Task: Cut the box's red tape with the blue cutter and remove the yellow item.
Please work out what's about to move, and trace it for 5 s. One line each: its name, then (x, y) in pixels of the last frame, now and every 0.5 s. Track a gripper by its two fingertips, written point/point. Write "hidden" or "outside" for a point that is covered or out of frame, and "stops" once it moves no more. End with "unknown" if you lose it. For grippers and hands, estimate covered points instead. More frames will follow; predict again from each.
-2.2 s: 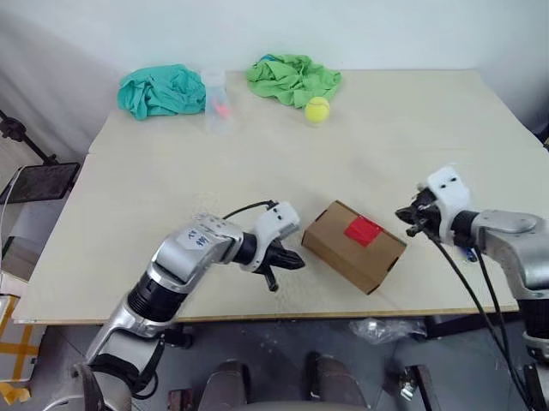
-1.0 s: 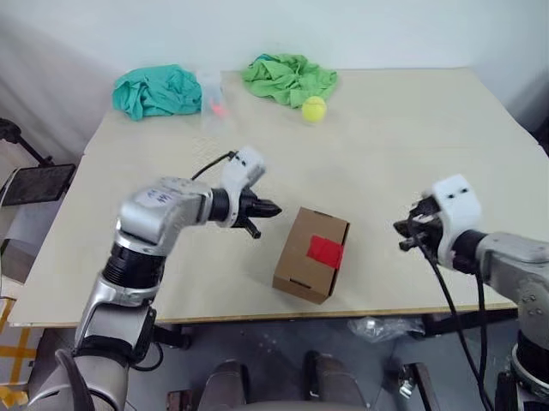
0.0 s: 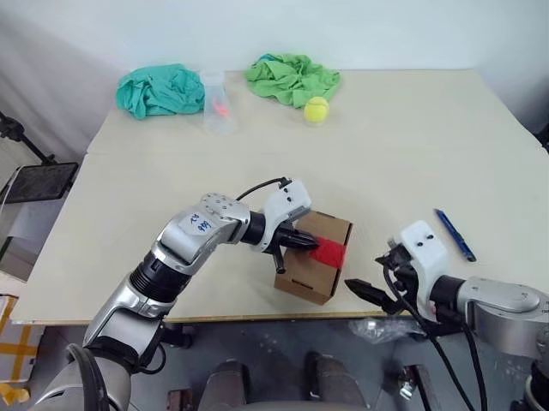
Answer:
cardboard box with red tape: (313, 257) (308, 255) (290, 250) (303, 254) (308, 257) (314, 261) (317, 262) (317, 263) (320, 267) (323, 273) (329, 274)
left gripper: (319, 246)/(317, 242) (312, 237)/(310, 234) (282, 233)/(281, 230) (298, 220)/(297, 216) (291, 218)/(290, 215) (284, 216)/(283, 214) (288, 221)/(288, 219) (304, 235)/(303, 232) (307, 241)/(306, 238) (307, 247)/(306, 243) (305, 251)/(305, 247)
right gripper: (344, 281)/(375, 259) (352, 267)/(384, 250) (349, 268)/(380, 252) (347, 253)/(376, 238) (330, 238)/(348, 228) (314, 223)/(321, 217) (320, 219)/(323, 216) (333, 227)/(335, 224) (339, 241)/(341, 237) (348, 259)/(350, 255) (354, 265)/(356, 260)

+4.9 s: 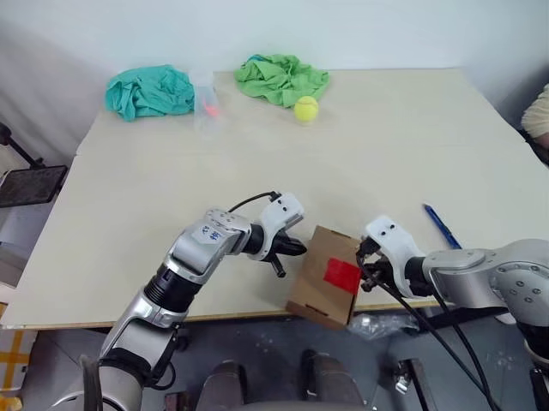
cardboard box with red tape: (326, 277) (344, 257) (328, 249) (328, 249) (328, 249) (328, 249) (335, 249) (331, 251) (325, 248) (339, 236) (352, 223)
left gripper: (307, 251)/(306, 247) (309, 245)/(308, 242) (300, 228)/(299, 225) (288, 223)/(287, 220) (322, 216)/(321, 212) (335, 228)/(334, 224) (333, 231)/(331, 227) (327, 232)/(325, 229) (318, 231)/(316, 228) (319, 224)/(318, 221) (321, 217)/(320, 213)
right gripper: (355, 274)/(357, 270) (359, 240)/(360, 236) (357, 236)/(359, 231) (381, 219)/(383, 216) (360, 229)/(386, 214) (355, 245)/(387, 227) (365, 270)/(394, 253) (358, 278)/(378, 260) (340, 250)/(341, 245) (352, 228)/(353, 223) (365, 205)/(366, 201)

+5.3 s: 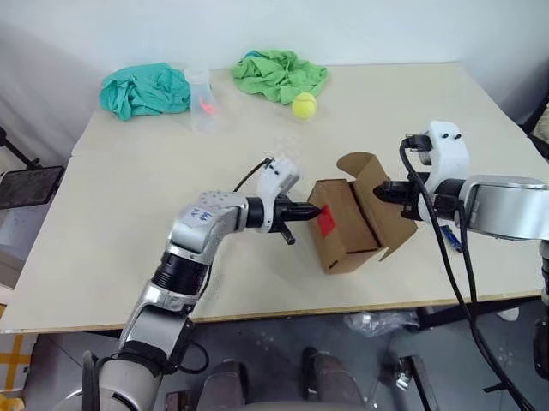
cardboard box with red tape: (360, 216) (355, 213) (352, 209) (346, 221) (341, 227) (346, 225) (356, 223) (360, 222) (359, 222) stops
yellow and white plush toy: hidden hidden hidden (315, 229) (311, 231) (314, 230) (320, 230) (323, 227) (323, 214) (311, 184) (239, 183)
left gripper: (322, 212)/(321, 209) (322, 207)/(321, 204) (331, 206)/(330, 203) (299, 224)/(297, 221) (289, 234)/(288, 231) (302, 226)/(296, 214) (321, 213)/(307, 186) (335, 224)/(326, 194) (331, 229)/(329, 208) (322, 189)/(317, 177) (253, 183)/(242, 175)
right gripper: (372, 192)/(374, 187) (371, 188)/(373, 184) (371, 185)/(373, 181) (380, 208)/(381, 203) (369, 221)/(370, 216) (372, 213)/(383, 201) (388, 200)/(414, 174) (397, 204)/(429, 172) (408, 213)/(445, 181) (412, 218)/(445, 184) (406, 210)/(428, 171)

